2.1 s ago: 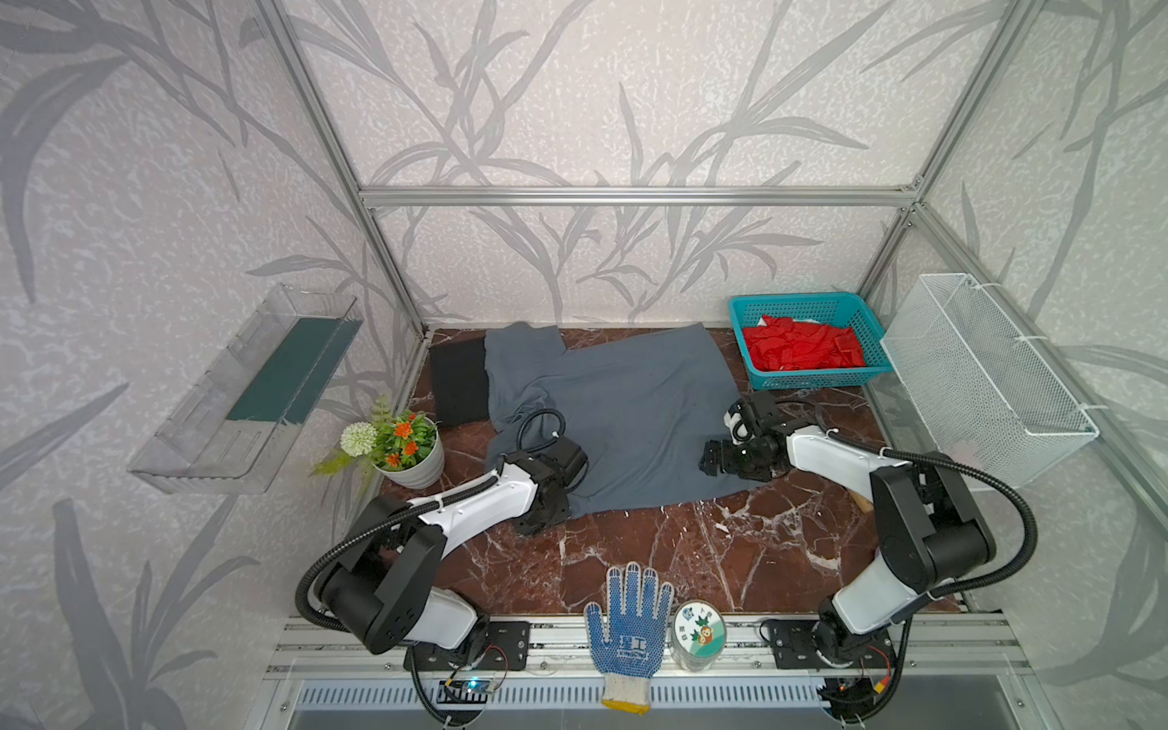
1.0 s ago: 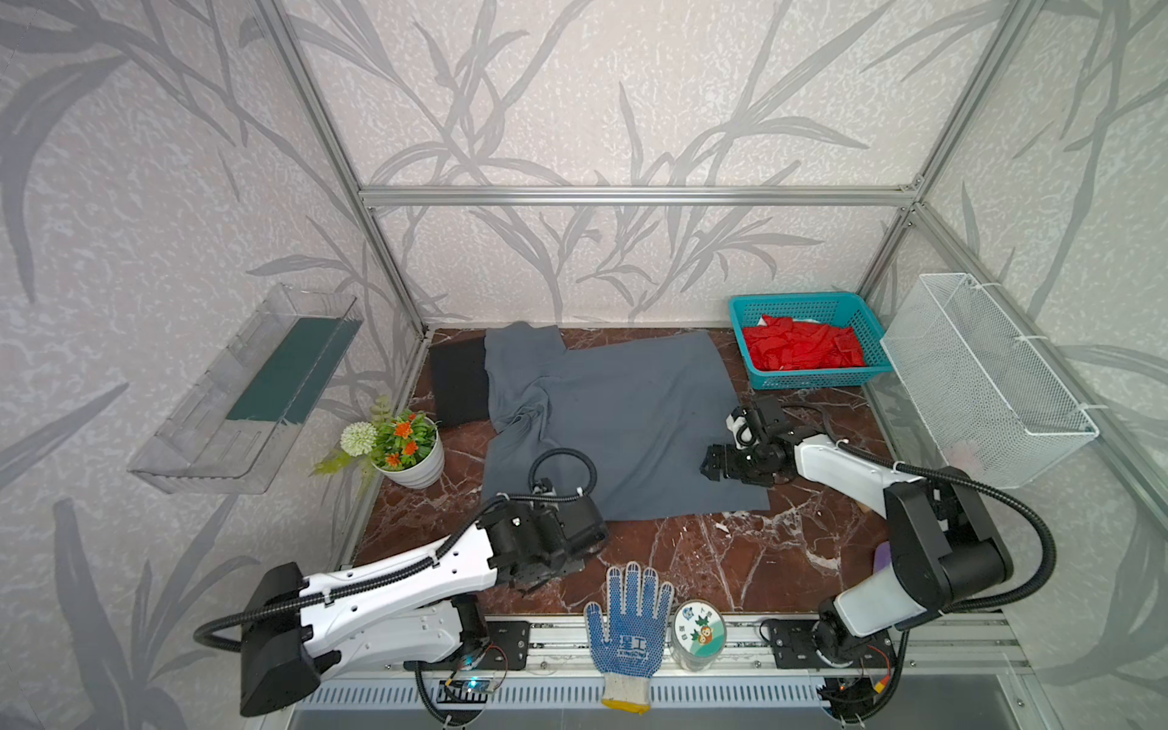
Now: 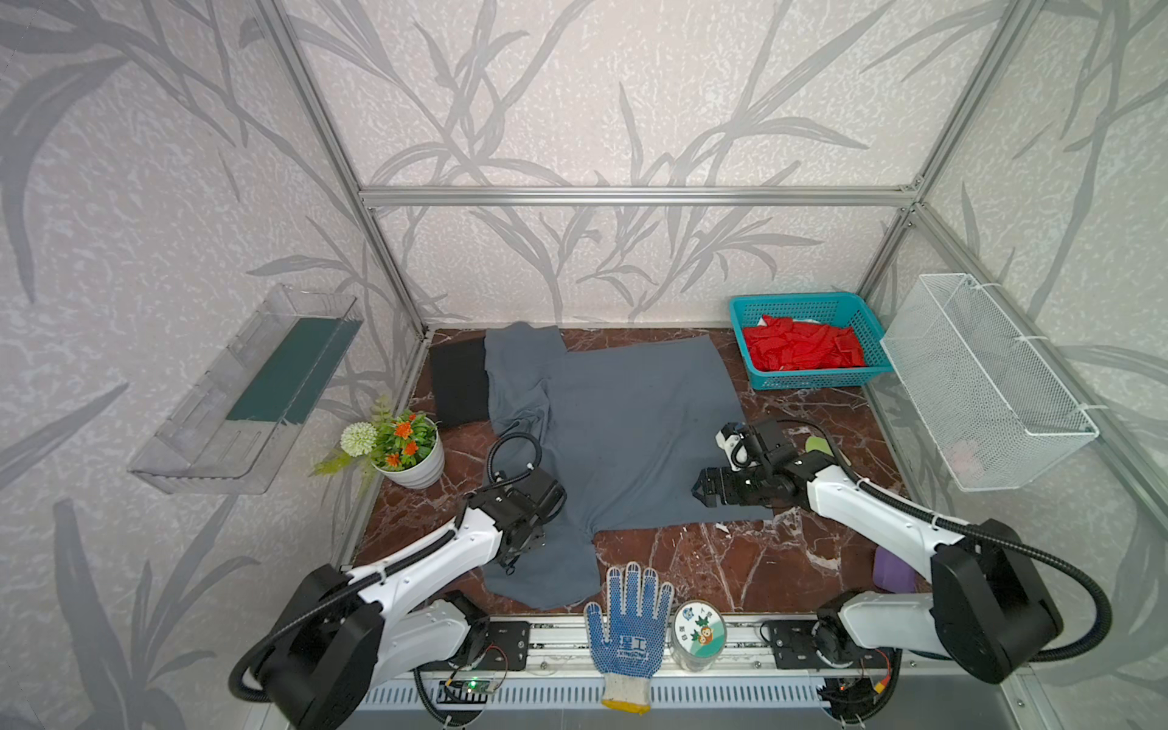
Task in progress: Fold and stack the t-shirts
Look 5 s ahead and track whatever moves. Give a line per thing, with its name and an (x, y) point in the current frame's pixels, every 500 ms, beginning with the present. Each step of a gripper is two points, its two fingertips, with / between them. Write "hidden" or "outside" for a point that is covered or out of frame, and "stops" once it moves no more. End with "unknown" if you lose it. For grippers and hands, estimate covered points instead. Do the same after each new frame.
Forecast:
robot's left gripper: (504, 544)/(522, 537) (559, 476)/(574, 473) (542, 485)/(556, 481) (540, 502)/(547, 499) (516, 507)/(540, 499) (535, 497)/(550, 492) (533, 503)/(533, 503) (505, 539)/(519, 533) (515, 514)/(540, 501) (510, 535)/(533, 518) (488, 537)/(511, 518)
robot's right gripper: (694, 493)/(731, 492) (692, 487)/(729, 487) (695, 478)/(733, 477) (699, 482)/(737, 480) (701, 486)/(738, 486) (701, 485)/(738, 485) (700, 482)/(736, 482) (696, 482)/(732, 483) (708, 491)/(745, 495) (714, 490)/(752, 499) (728, 508)/(772, 516)

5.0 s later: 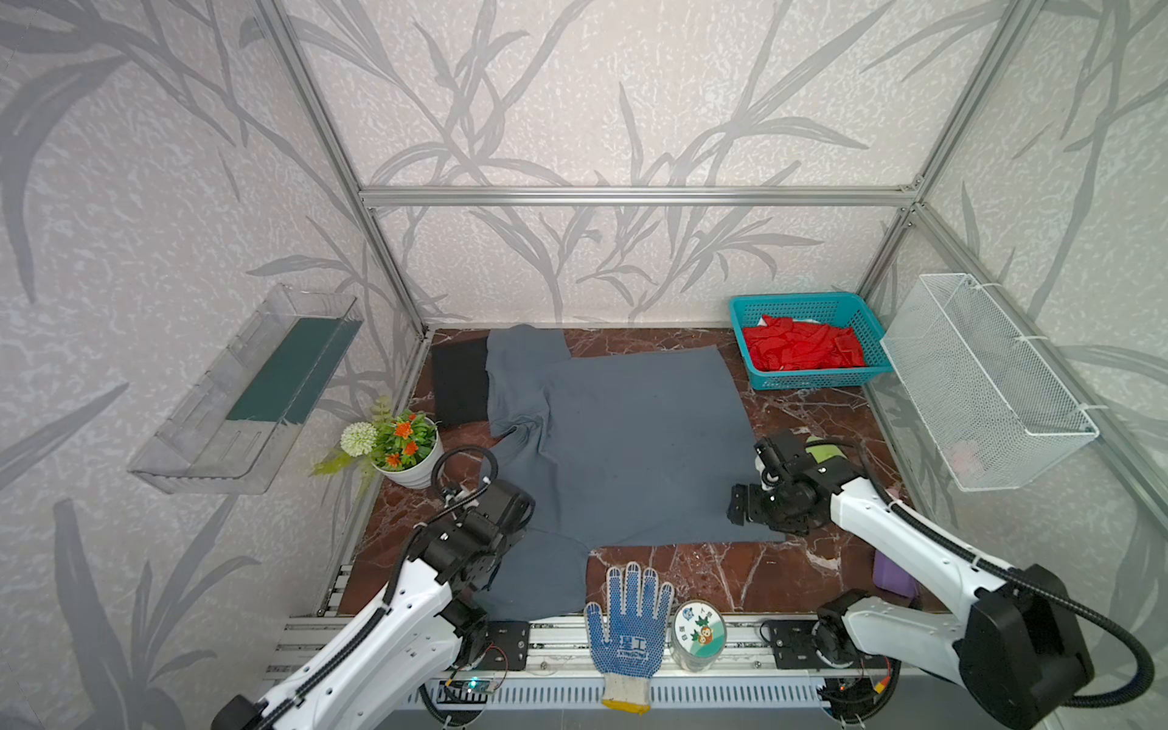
robot's left gripper: (486, 544)/(508, 524) (505, 460)/(527, 448) (497, 457)/(516, 445) (477, 494)/(493, 479) (476, 479)/(496, 465) (502, 357)/(520, 350) (500, 355)/(513, 349) (505, 351)/(517, 344) (515, 348)/(515, 348) (500, 335)/(501, 335) (487, 330)/(487, 330)
robot's right gripper: (730, 516)/(773, 525) (685, 457)/(723, 460) (686, 467)/(723, 471) (693, 478)/(730, 485) (715, 494)/(757, 499) (677, 419)/(714, 417) (676, 422)/(712, 419) (673, 431)/(709, 429) (685, 414)/(721, 415) (704, 390)/(737, 393) (696, 361)/(721, 363)

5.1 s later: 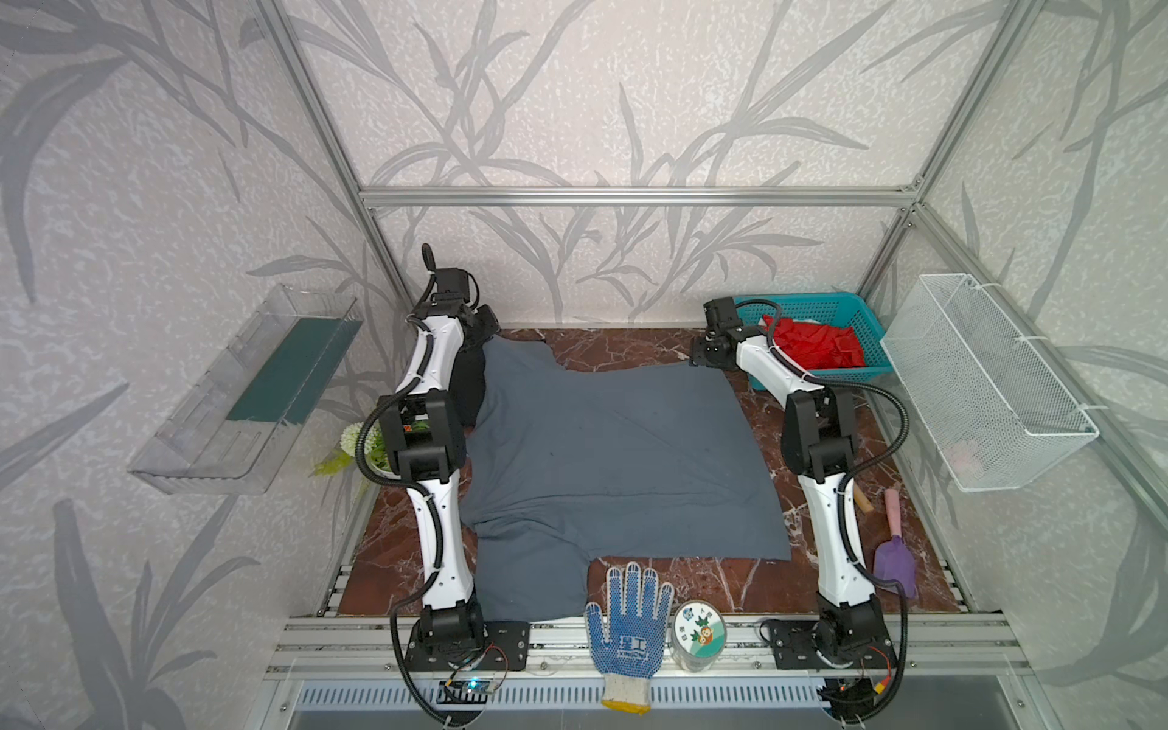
grey-blue t-shirt: (604, 474) (604, 473) (604, 473) (604, 472) (606, 469) (608, 470) (610, 485) (610, 494) (610, 498) stops
robot's left gripper: (488, 332)/(489, 332) (491, 339)/(491, 339) (494, 339)/(494, 339) (495, 339)/(496, 339) (493, 338)/(493, 338) (481, 344)/(481, 343) (478, 383)/(479, 382) (474, 425)/(474, 425) (471, 481)/(485, 467) (524, 445)/(542, 438) (533, 432)/(552, 429)
robot's right gripper: (694, 354)/(719, 357) (696, 361)/(720, 364) (703, 359)/(718, 362) (706, 359)/(708, 359) (721, 344)/(722, 344) (742, 366)/(743, 366) (755, 380)/(756, 380) (757, 420)/(760, 420) (758, 437)/(780, 441) (732, 441)/(754, 444) (731, 452)/(752, 455)

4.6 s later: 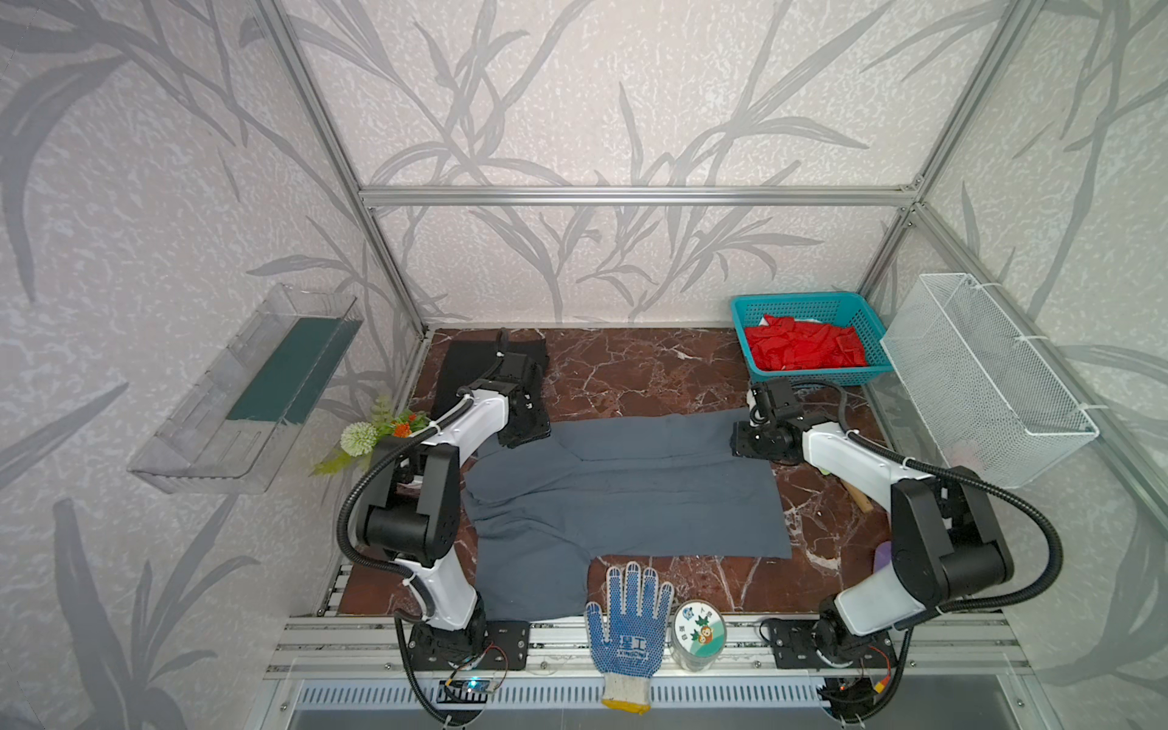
robot's left gripper: (526, 438)/(544, 433) (534, 435)/(552, 431) (540, 437)/(546, 437) (541, 442)/(541, 442) (543, 494)/(543, 493) (526, 514)/(542, 509) (544, 479)/(563, 475) (587, 461)/(605, 459) (642, 463)/(659, 464) (515, 422)/(537, 414) (466, 437)/(487, 427)
robot's right gripper: (731, 443)/(753, 445) (730, 453)/(751, 456) (729, 456)/(750, 458) (729, 455)/(751, 458) (731, 453)/(753, 455) (726, 438)/(747, 441) (723, 444)/(744, 446) (737, 459)/(759, 462) (745, 448)/(768, 451) (721, 428)/(742, 430) (714, 417)/(738, 418)

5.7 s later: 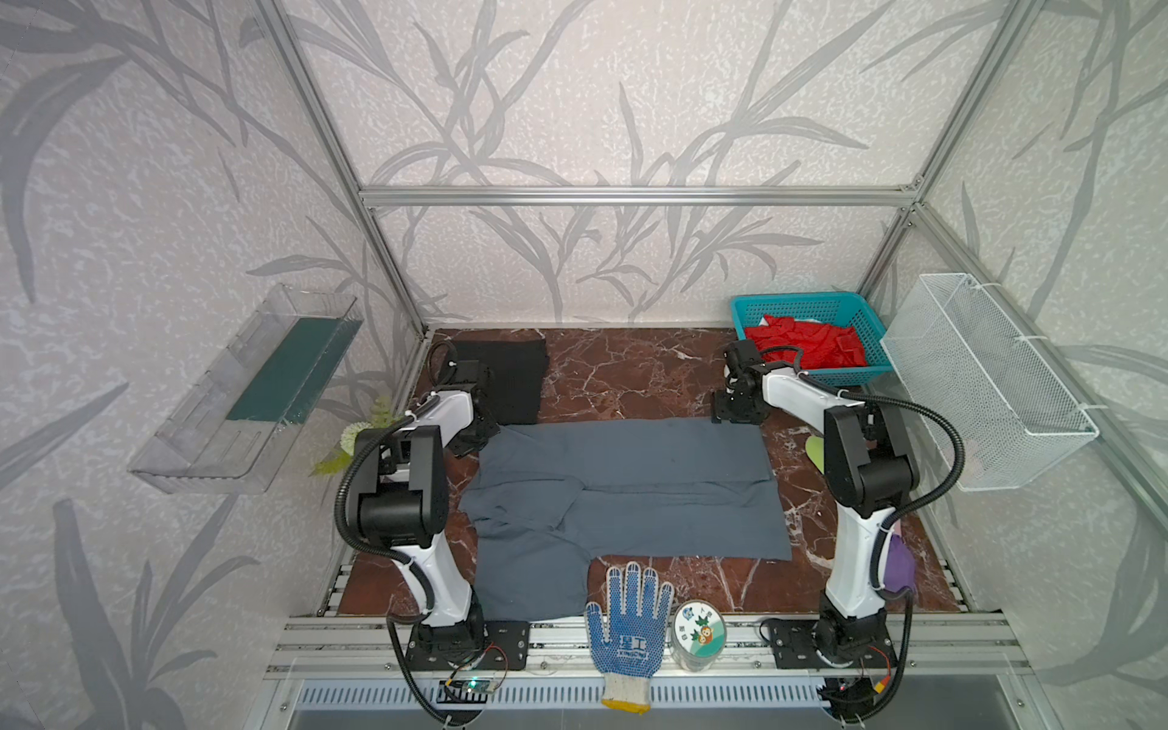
grey-blue t-shirt: (610, 504) (610, 504) (610, 504) (610, 504) (606, 494) (599, 473) (593, 451) stops
robot's left gripper: (471, 445)/(472, 445) (467, 443)/(481, 434) (474, 432)/(494, 421) (486, 433)/(493, 429) (472, 415)/(473, 414) (461, 383)/(461, 382) (458, 363)/(475, 354) (471, 433)/(492, 421) (491, 561)/(514, 549) (489, 583)/(511, 568) (505, 570)/(506, 569)
robot's right gripper: (714, 417)/(741, 418) (723, 418)/(727, 418) (723, 418)/(724, 418) (721, 417)/(722, 418) (718, 394)/(719, 394) (706, 359)/(707, 359) (689, 351)/(712, 354) (716, 410)/(746, 412) (735, 468)/(767, 472) stops

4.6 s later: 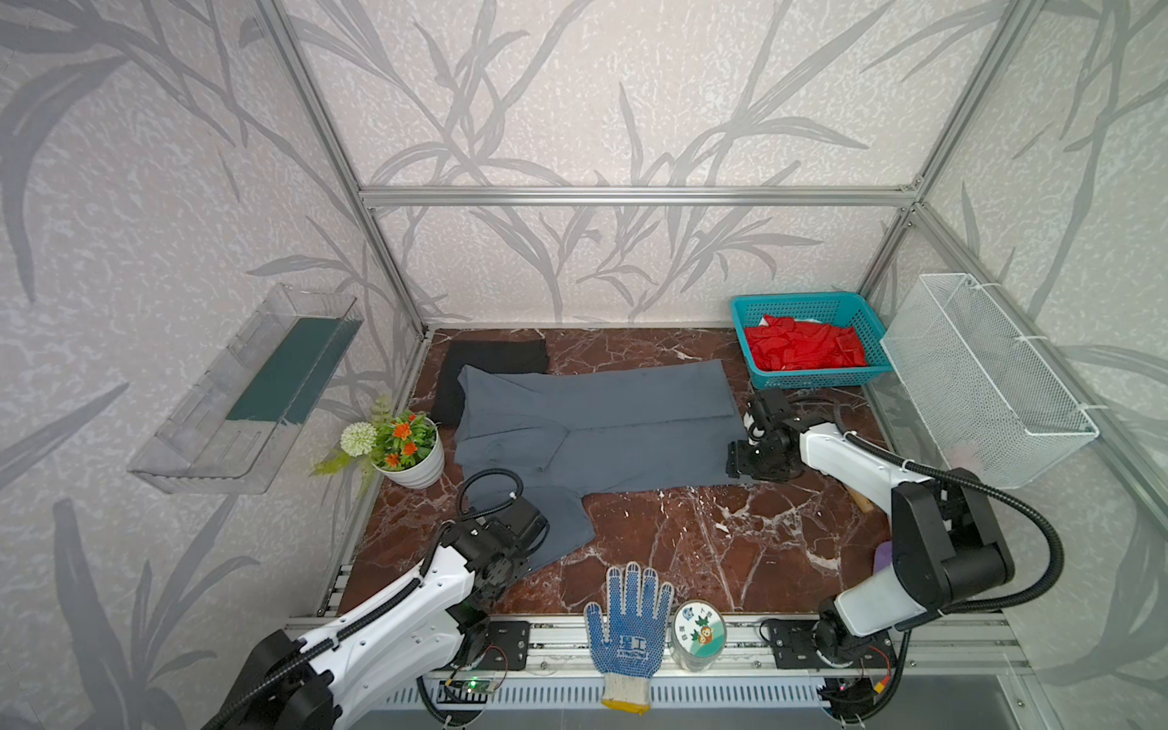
grey-blue t-shirt: (591, 447) (591, 447) (591, 445) (591, 445) (591, 445) (594, 456) (599, 451) (605, 442) (610, 433) stops
robot's left gripper: (491, 584)/(512, 569) (504, 570)/(505, 570) (501, 548)/(501, 548) (500, 541)/(500, 541) (488, 529)/(488, 528) (470, 524)/(470, 523) (471, 487)/(472, 487) (471, 419)/(472, 419) (487, 386)/(487, 386) (499, 393)/(516, 384) (535, 440)/(552, 434)
robot's right gripper: (727, 470)/(758, 474) (731, 466)/(760, 470) (735, 471)/(762, 477) (736, 474)/(754, 478) (748, 477)/(749, 477) (765, 496)/(766, 497) (758, 490)/(760, 491) (753, 450)/(756, 451) (747, 432)/(750, 434) (736, 431)/(760, 438) (726, 446)/(750, 452)

